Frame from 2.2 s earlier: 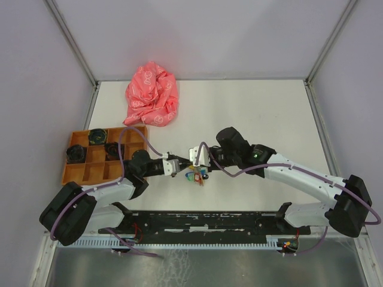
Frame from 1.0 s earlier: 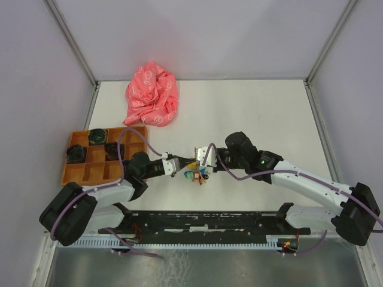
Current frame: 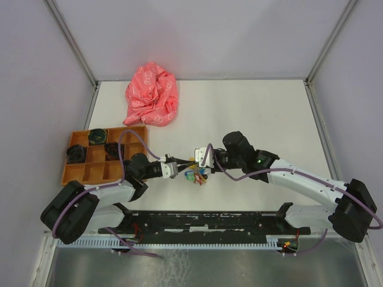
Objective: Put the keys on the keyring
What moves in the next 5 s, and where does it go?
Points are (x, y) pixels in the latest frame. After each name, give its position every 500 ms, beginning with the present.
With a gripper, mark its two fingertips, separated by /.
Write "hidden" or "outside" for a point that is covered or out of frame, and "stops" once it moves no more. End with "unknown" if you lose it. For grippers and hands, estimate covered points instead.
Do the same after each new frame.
robot's right gripper: (202, 163)/(202, 163) (202, 163)/(202, 163) (202, 162)/(202, 162) (202, 163)/(202, 163) (200, 163)/(200, 163) (199, 162)/(199, 162) (199, 162)/(199, 162) (199, 162)/(199, 162) (199, 160)/(199, 160) (204, 159)/(205, 154) (201, 161)/(202, 156)

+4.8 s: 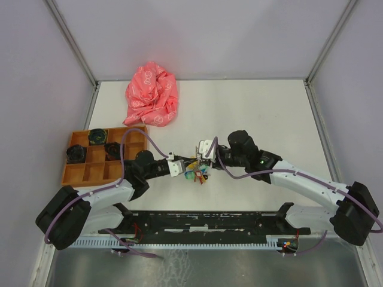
keyring with colored key tags: (197, 168) (197, 168) (197, 168) (197, 168) (197, 167) (196, 166) (196, 166) (194, 164) (192, 162) (191, 159) (193, 158)
robot's left gripper: (197, 160)/(197, 160) (198, 159)/(198, 159) (198, 159)/(198, 159) (198, 160)/(198, 160) (197, 159)/(197, 159) (197, 157)/(197, 157) (197, 157)/(197, 157) (197, 156)/(197, 156) (196, 154)/(196, 154) (195, 152)/(195, 152) (193, 148)/(193, 148)
robot's right gripper: (201, 162)/(202, 156) (202, 161)/(203, 157) (202, 160)/(202, 160) (202, 159)/(202, 159) (202, 160)/(202, 160) (204, 161)/(204, 157) (200, 158)/(201, 152) (200, 157)/(200, 155) (200, 155)/(200, 155) (197, 153)/(197, 153) (199, 152)/(202, 145)

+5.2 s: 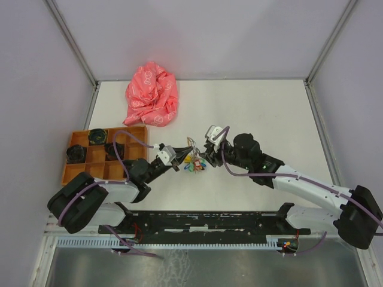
keyring with colored key tags: (193, 158) (193, 156) (192, 156) (191, 157) (191, 157) (191, 157) (192, 158) (193, 162) (197, 166) (204, 173) (204, 173)
robot's left gripper: (193, 147)/(193, 147) (192, 146)/(192, 146) (192, 146)/(192, 146) (192, 147)/(192, 147) (191, 148)/(191, 148) (190, 148)/(190, 148) (189, 150)/(189, 150) (190, 153)/(190, 153) (190, 155)/(190, 155) (188, 151)/(188, 151) (193, 152)/(195, 155)
robot's right gripper: (199, 154)/(204, 146) (196, 155)/(203, 146) (194, 150)/(200, 144) (196, 148)/(196, 148) (195, 148)/(195, 148) (195, 148)/(195, 148) (195, 151)/(195, 151) (197, 154)/(197, 154) (199, 154)/(199, 154) (207, 153)/(207, 153) (227, 157)/(227, 157)

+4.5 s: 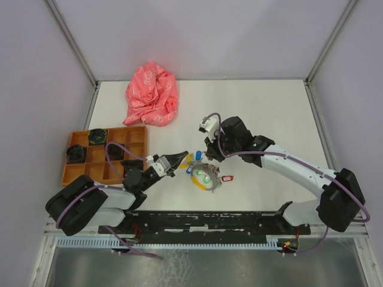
keyring with colored key tags: (204, 173) (204, 173) (204, 173) (204, 173) (203, 173) (203, 172) (202, 170) (201, 164) stops
robot's left gripper: (188, 151)/(188, 151) (193, 152)/(195, 155) (195, 168)/(199, 171) (192, 177)/(197, 180) (186, 162)/(190, 164) (181, 160)/(186, 162) (182, 165)/(187, 166) (186, 168)/(191, 170) stops
robot's right gripper: (207, 153)/(207, 153) (226, 157)/(226, 157) (240, 167)/(241, 167) (226, 166)/(235, 162) (213, 187)/(221, 182) (210, 189)/(216, 186) (210, 192)/(213, 190) (210, 178)/(211, 178) (211, 173)/(214, 171) (210, 178)/(214, 176) (211, 177)/(213, 177)

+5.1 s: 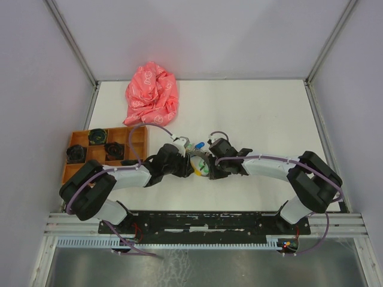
keyring with colored key tags: (201, 161) (202, 157) (201, 161) (201, 165) (199, 167) (198, 169) stops
robot's left gripper: (189, 168)/(194, 170) (188, 155)/(193, 156) (188, 139)/(192, 140) (190, 150)/(193, 153) (193, 148)/(195, 152) (196, 154)/(196, 157) (196, 157)/(196, 157) (196, 153)/(196, 153) (195, 157)/(195, 157) (195, 156)/(195, 156) (192, 151)/(193, 154)
robot's right gripper: (211, 177)/(213, 177) (214, 165)/(214, 165) (206, 144)/(206, 144) (204, 148)/(204, 148) (200, 153)/(200, 153) (198, 155)/(198, 155) (199, 157)/(199, 156) (203, 157)/(203, 150) (199, 160)/(198, 155) (196, 154)/(196, 154) (199, 152)/(199, 152)

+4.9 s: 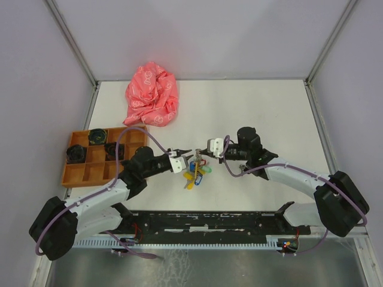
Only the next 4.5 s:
robot's right gripper: (199, 152)/(199, 152) (198, 153)/(198, 153) (198, 155)/(198, 155) (199, 156)/(199, 153) (217, 143)/(227, 130) (232, 156)/(251, 152) (234, 161)/(244, 162) (237, 161)/(241, 162) (239, 163)/(242, 164) (240, 164)/(242, 164)

